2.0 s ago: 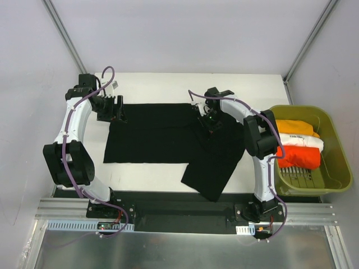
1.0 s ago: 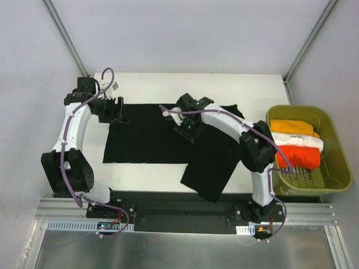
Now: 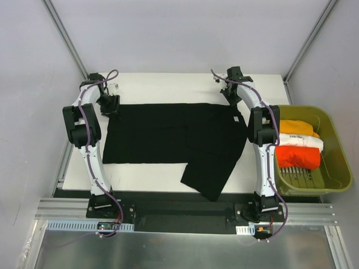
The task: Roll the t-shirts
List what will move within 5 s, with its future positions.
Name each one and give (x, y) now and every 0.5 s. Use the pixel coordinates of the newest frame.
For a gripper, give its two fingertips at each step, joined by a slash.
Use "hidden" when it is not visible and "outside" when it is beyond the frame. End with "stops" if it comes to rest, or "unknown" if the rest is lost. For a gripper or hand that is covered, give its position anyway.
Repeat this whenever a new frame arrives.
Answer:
black t-shirt: (180, 140) (178, 139) (178, 139) (178, 139) (178, 139) (179, 139) (179, 138) (181, 135) stops
robot's left gripper: (113, 118)/(119, 118) (113, 115)/(118, 114) (114, 113)/(120, 112) (113, 116)/(119, 116) (113, 116)/(119, 115) (115, 116)/(121, 115) (114, 115)/(120, 115) (113, 109)/(118, 109) (118, 95)/(126, 95) (143, 105)/(153, 104) (134, 110)/(143, 111)
robot's right gripper: (233, 105)/(235, 104) (236, 100)/(237, 99) (237, 106)/(238, 105) (239, 107)/(239, 106) (238, 107)/(239, 107) (235, 107)/(236, 106) (236, 104)/(237, 103) (239, 98)/(241, 97) (246, 88)/(251, 86) (237, 90)/(243, 88) (233, 97)/(238, 96)

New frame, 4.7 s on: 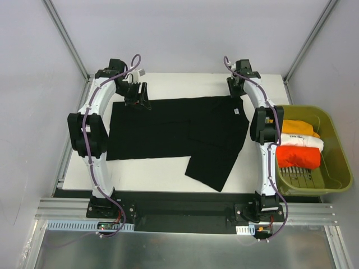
black t-shirt: (182, 134) (184, 133) (185, 132) (185, 131) (185, 131) (185, 131) (185, 125) (185, 119) stops
robot's left gripper: (141, 108)/(150, 108) (130, 113)/(139, 115) (122, 118)/(129, 120) (116, 106)/(126, 108) (115, 98)/(126, 100) (115, 106)/(125, 110) (113, 93)/(125, 100) (109, 70)/(125, 79) (116, 100)/(133, 107) (110, 133)/(124, 134) (109, 134)/(122, 134)
robot's right gripper: (233, 97)/(239, 95) (235, 94)/(238, 93) (239, 92)/(240, 92) (239, 92)/(249, 91) (236, 87)/(236, 86) (236, 96)/(237, 96) (239, 93)/(239, 93) (237, 88)/(248, 80) (218, 132)/(222, 120) (218, 175)/(213, 167) (217, 179)/(212, 173)

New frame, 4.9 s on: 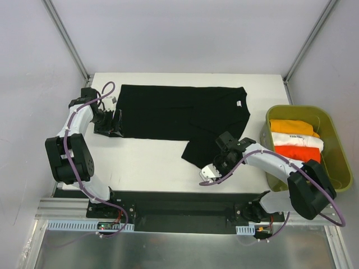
black t-shirt: (185, 119) (185, 119) (185, 119) (185, 119) (185, 120) (185, 126) (185, 123) (183, 116) (184, 113) stops
robot's left gripper: (109, 134)/(122, 134) (108, 135)/(122, 134) (107, 141)/(118, 138) (108, 138)/(115, 136) (111, 137)/(112, 137) (108, 142)/(109, 142) (109, 136)/(109, 135) (108, 117)/(108, 116) (112, 107)/(112, 107) (112, 105)/(115, 105) (108, 109)/(116, 109)
robot's right gripper: (217, 179)/(212, 172) (211, 175)/(210, 173) (214, 171)/(214, 170) (216, 169)/(216, 169) (220, 166)/(220, 166) (232, 165)/(232, 165) (238, 137)/(238, 137) (241, 105)/(241, 105) (238, 93)/(238, 93) (237, 88)/(237, 88) (233, 96)/(242, 89)

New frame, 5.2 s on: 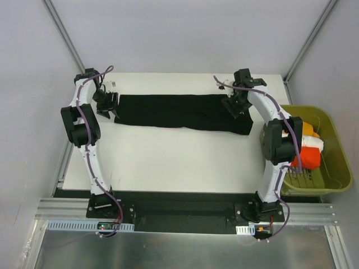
black t-shirt: (186, 112) (186, 112) (186, 113) (188, 118) (189, 119) (187, 123) (185, 130) (182, 140) (181, 143) stops
robot's left gripper: (110, 117)/(119, 116) (114, 119)/(117, 118) (115, 122)/(115, 122) (104, 144)/(107, 143) (110, 122)/(117, 120) (120, 124)/(121, 124) (111, 162)/(112, 162) (89, 132)/(100, 133) (93, 128)/(105, 127) (94, 131)/(105, 130) (94, 131)/(106, 130)
robot's right gripper: (235, 117)/(244, 110) (240, 129)/(248, 122) (244, 132)/(247, 130) (246, 144)/(247, 143) (245, 140)/(247, 138) (244, 141)/(246, 139) (245, 149)/(246, 148) (239, 126)/(243, 122) (218, 143)/(220, 138) (215, 143)/(217, 140) (208, 121)/(208, 121)

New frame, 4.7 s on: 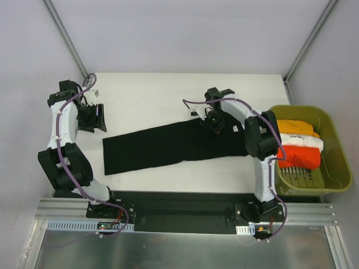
black t-shirt: (181, 143) (181, 143) (181, 142) (181, 142) (180, 142) (180, 142) (179, 141) (179, 141) (180, 140) (174, 139) (160, 136)
robot's left gripper: (94, 131)/(105, 130) (95, 131)/(106, 130) (95, 130)/(107, 129) (96, 131)/(108, 131) (96, 138)/(108, 137) (95, 139)/(108, 138) (96, 139)/(108, 138) (101, 135)/(112, 136) (131, 152)/(131, 152) (129, 160)/(129, 161) (130, 163)/(131, 164)
robot's right gripper: (214, 138)/(214, 138) (202, 108)/(204, 106) (211, 120)/(215, 116) (195, 123)/(199, 120) (189, 125)/(193, 121) (190, 124)/(191, 122) (187, 122)/(187, 122) (181, 123)/(188, 116) (203, 114)/(203, 114) (219, 130)/(219, 130) (192, 105)/(192, 104)

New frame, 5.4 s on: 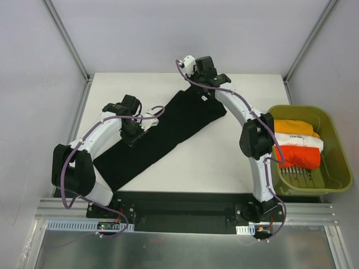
black t-shirt: (160, 136) (159, 136) (163, 138) (176, 136) (182, 136) (182, 136) (185, 132) stops
robot's left gripper: (133, 145)/(134, 146) (131, 162)/(131, 162) (150, 166)/(150, 167) (187, 158)/(187, 159) (178, 159)/(178, 160) (182, 165)/(182, 166) (190, 159)/(191, 159) (190, 121)/(197, 138) (160, 111)/(176, 122) (151, 175)/(165, 173) (161, 180)/(169, 177)
robot's right gripper: (194, 86)/(195, 86) (205, 113)/(205, 113) (202, 103)/(202, 102) (205, 92)/(205, 92) (205, 94)/(205, 94) (200, 104)/(200, 104) (198, 94)/(198, 94) (205, 72)/(217, 63) (214, 128)/(229, 123) (212, 174)/(223, 176) (206, 181)/(214, 183)

